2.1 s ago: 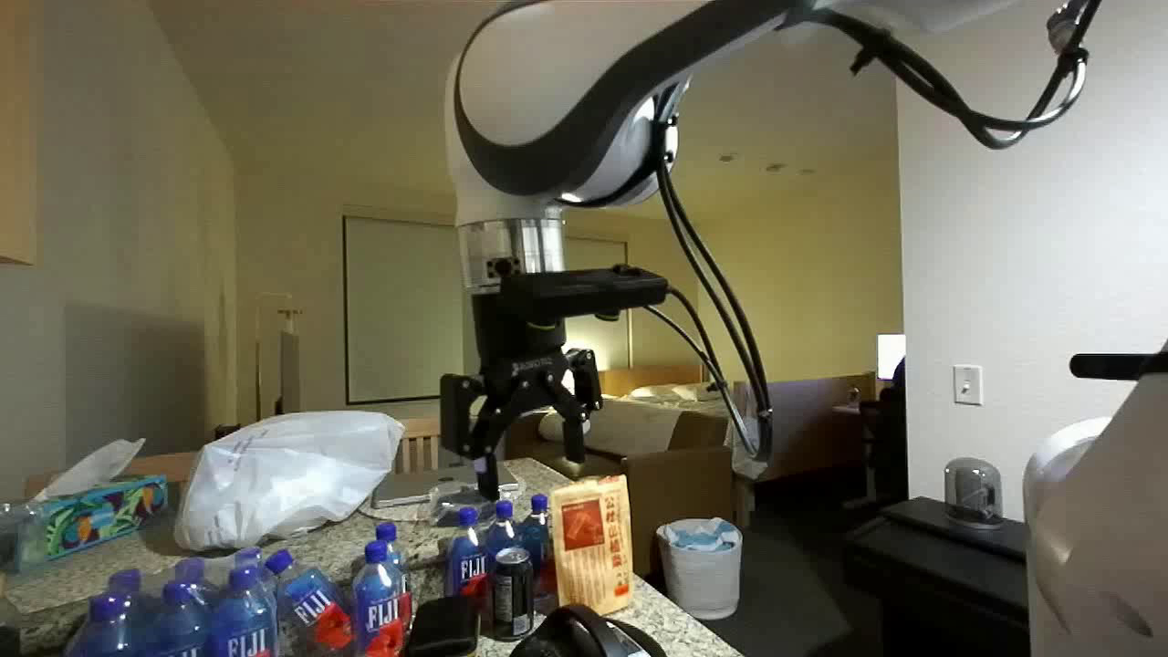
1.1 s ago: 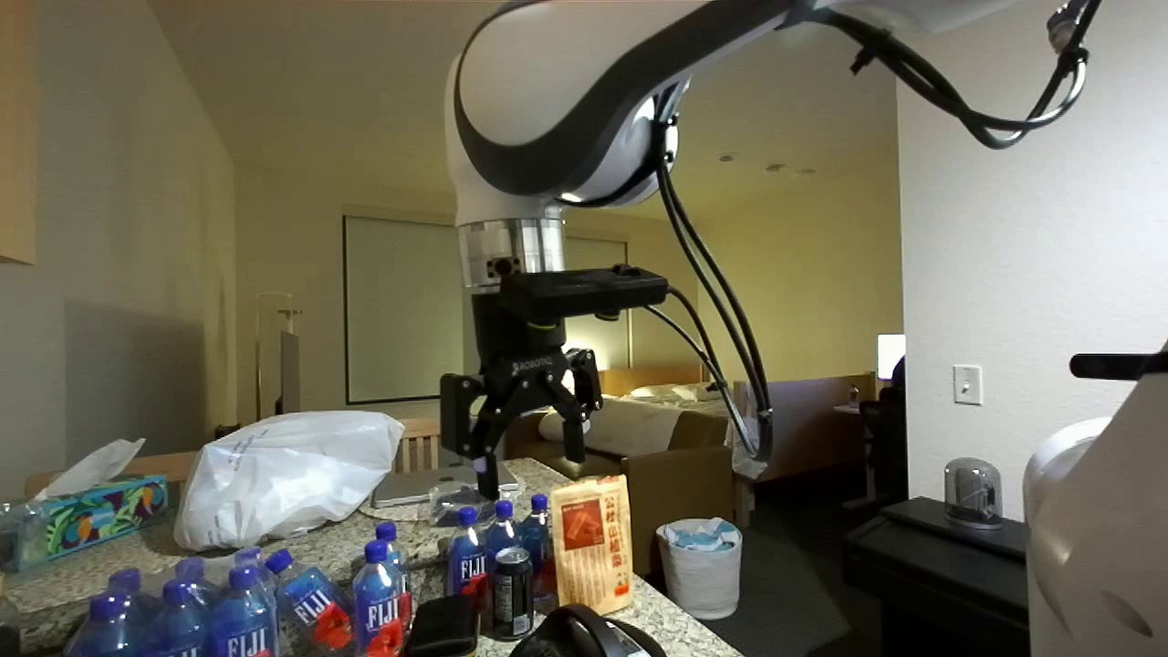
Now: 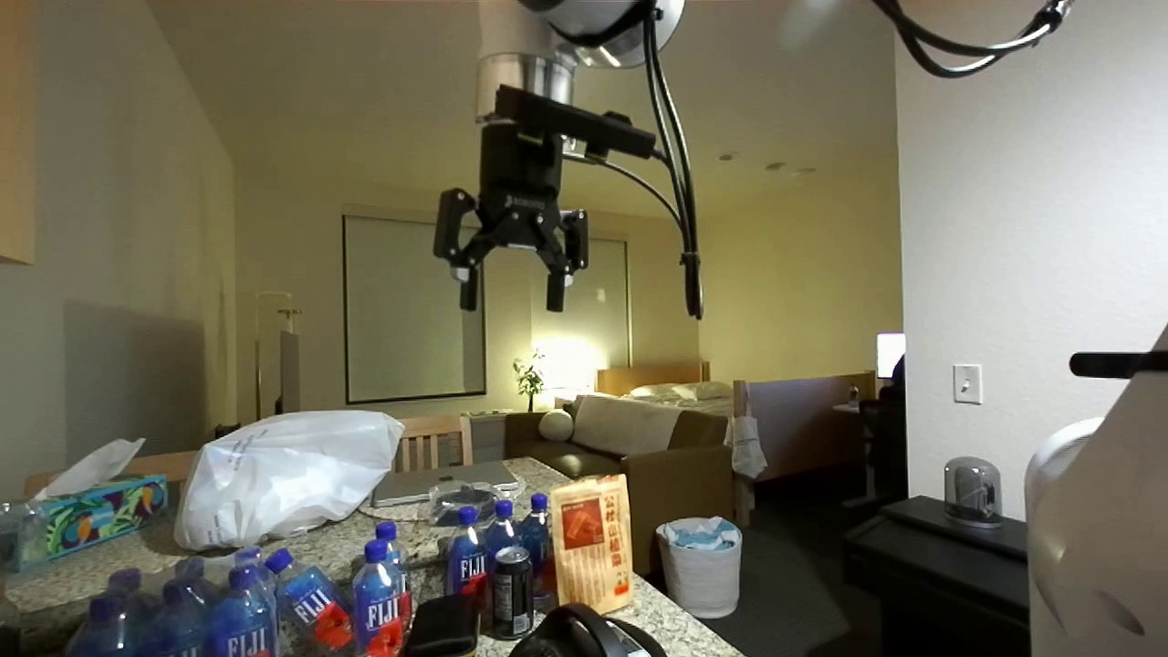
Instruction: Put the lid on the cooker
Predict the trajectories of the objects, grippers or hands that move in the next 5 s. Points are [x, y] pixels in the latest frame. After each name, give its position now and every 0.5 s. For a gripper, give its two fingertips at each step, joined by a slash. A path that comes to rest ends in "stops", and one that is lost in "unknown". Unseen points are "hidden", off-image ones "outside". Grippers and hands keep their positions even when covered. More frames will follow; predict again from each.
gripper: [553, 312]/[474, 311] [570, 321]/[497, 321] [567, 333]/[495, 334] [576, 408]/[512, 410] [616, 495]/[557, 499] [625, 514]/[565, 520] [635, 530]/[576, 537] [649, 578]/[592, 587] [632, 620]/[579, 633] [615, 625]/[561, 628] [617, 636]/[564, 623]

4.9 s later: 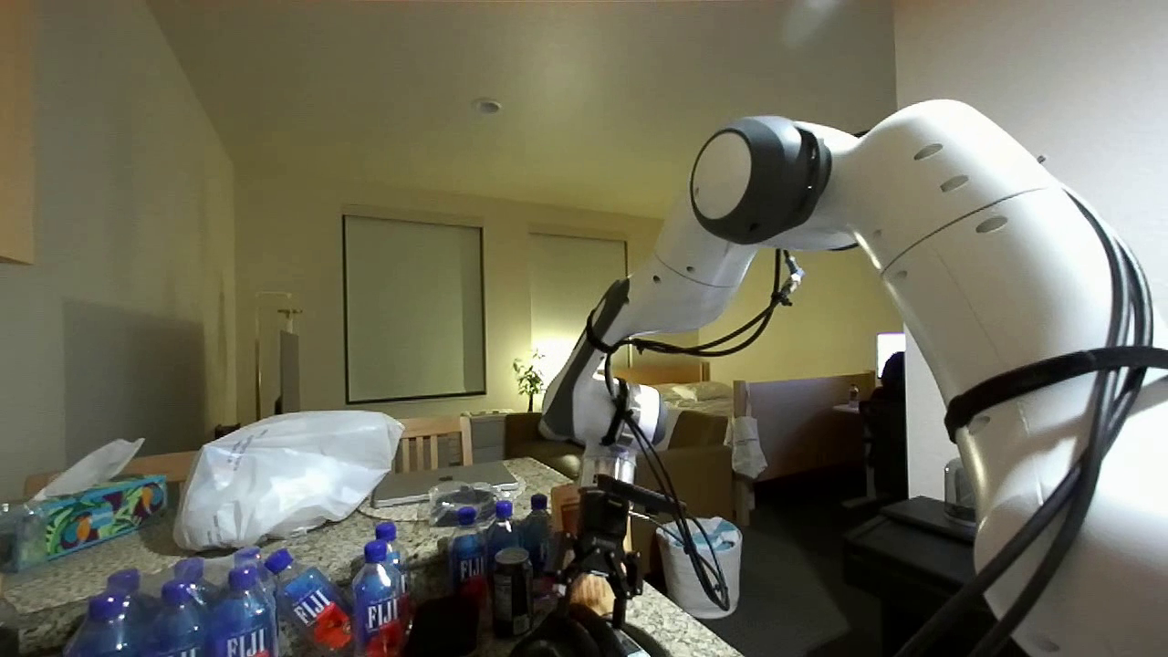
black cooker lid: [584, 653] [584, 653] [583, 653] [577, 653] [577, 653] [570, 655] [560, 655] [552, 655] [555, 655] [548, 655] [542, 655]
gripper: [618, 630]/[565, 621] [605, 651]/[552, 633] [605, 650]/[551, 632] [581, 648]/[530, 630] outside/[534, 630] outside/[547, 643] outside outside outside outside outside

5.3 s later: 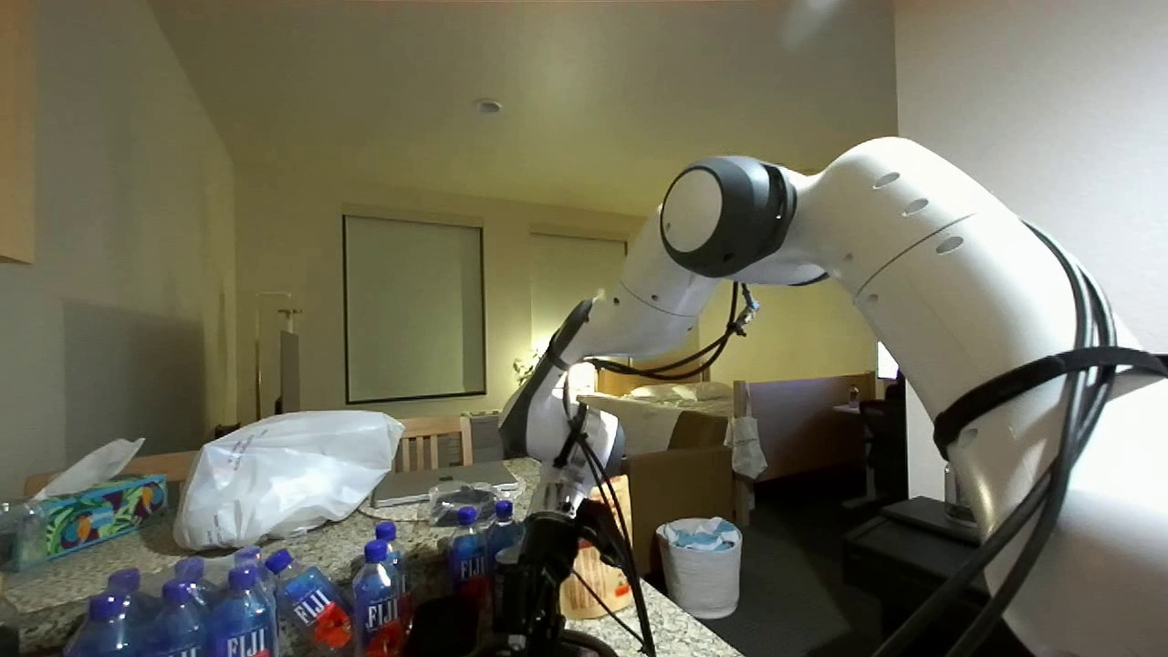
black cooker lid: [538, 655] [545, 647] [548, 630] [571, 610] [595, 631] [549, 631] [520, 625] [505, 612] [493, 604] [478, 611] [433, 591]
gripper: outside outside [532, 625]/[531, 623] [565, 585]/[564, 583] [595, 607]/[594, 604] [554, 638]/[553, 635] [519, 567]/[519, 564] [500, 564]/[499, 561] [500, 564]/[500, 561] [491, 580]/[491, 577] [454, 541]/[454, 537]

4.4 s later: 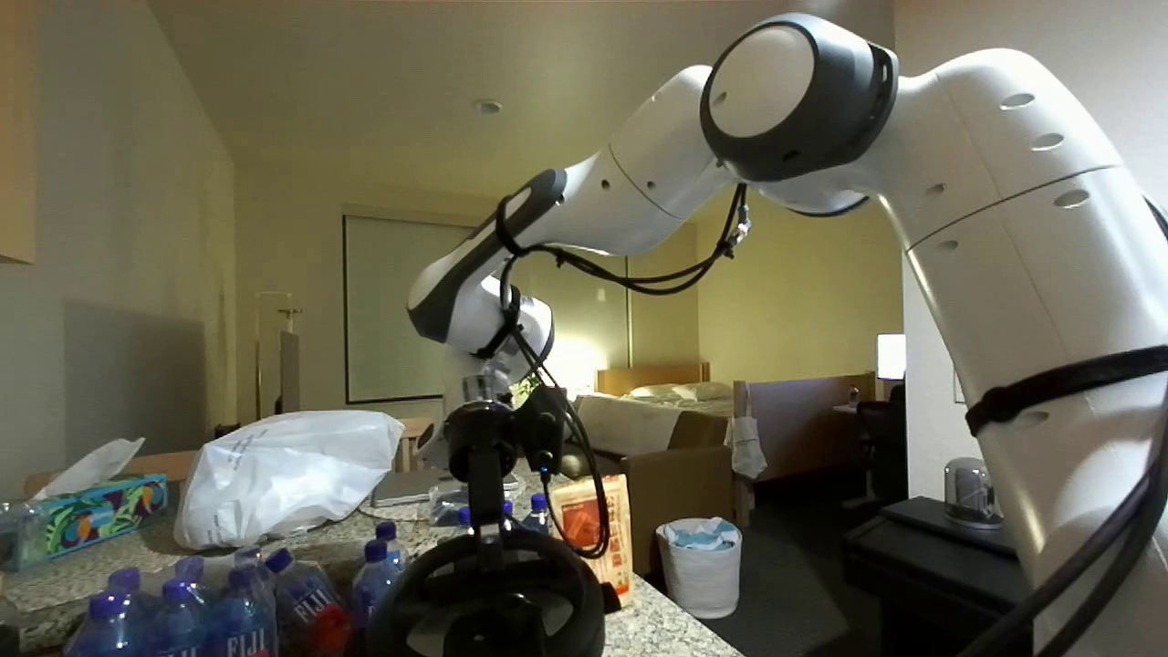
black cooker lid: [485, 615] [446, 595] [371, 579] [284, 582] [179, 591] [111, 608] [115, 634] [106, 642] hidden hidden hidden
gripper: [495, 579]/[495, 576] [464, 551]/[464, 547] [405, 509]/[406, 505] [344, 494]/[346, 488] [159, 535]/[161, 529] [90, 567]/[90, 561] [81, 611]/[80, 604] [4, 634]/[3, 628] outside outside outside

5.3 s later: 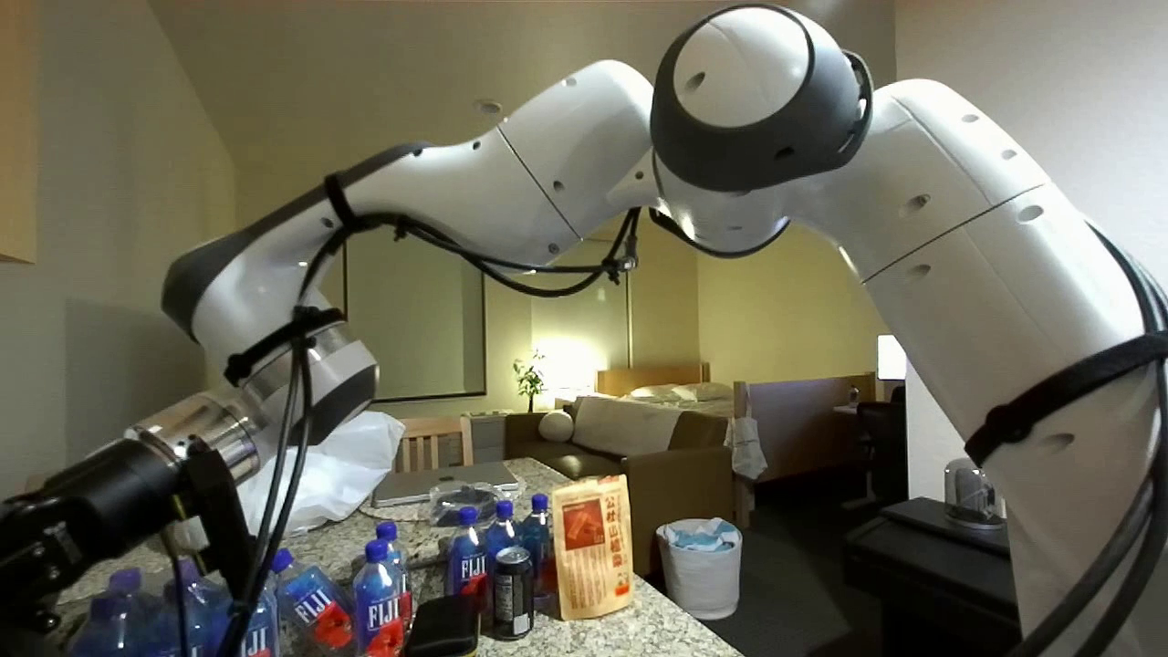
black cooker lid: hidden [21, 619] [4, 648] hidden hidden hidden hidden hidden hidden hidden hidden

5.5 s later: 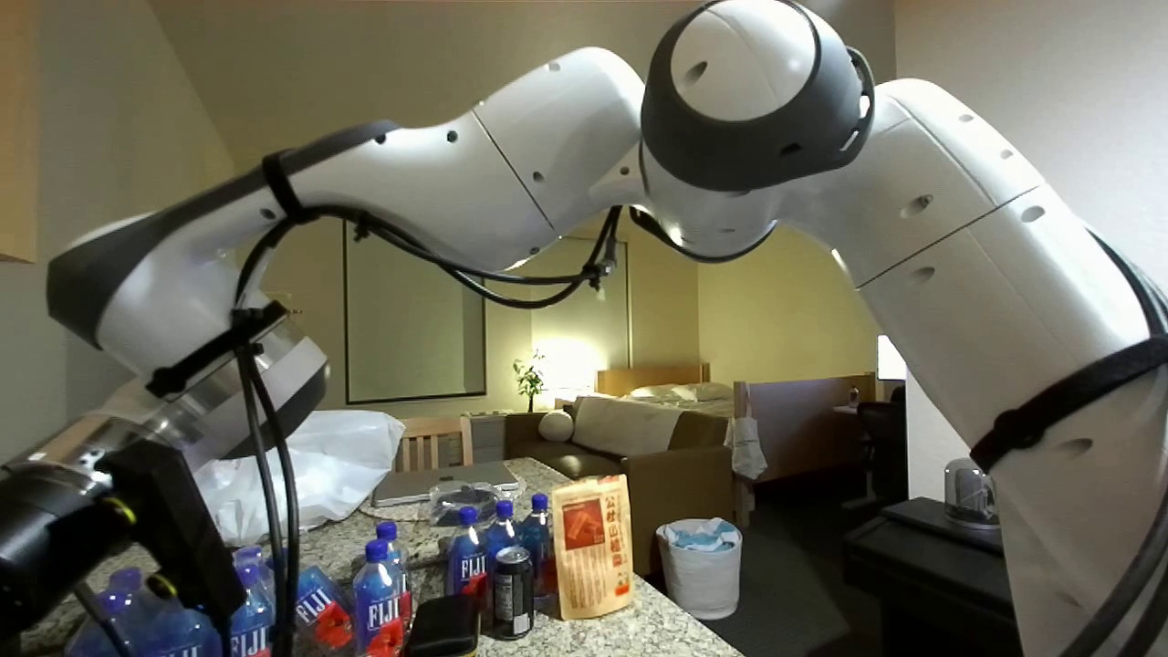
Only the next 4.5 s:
gripper: outside outside outside outside outside [41, 564]/outside [300, 487]/[234, 429] [418, 474]/[362, 459] [492, 442]/[443, 455] [503, 441]/[456, 459]

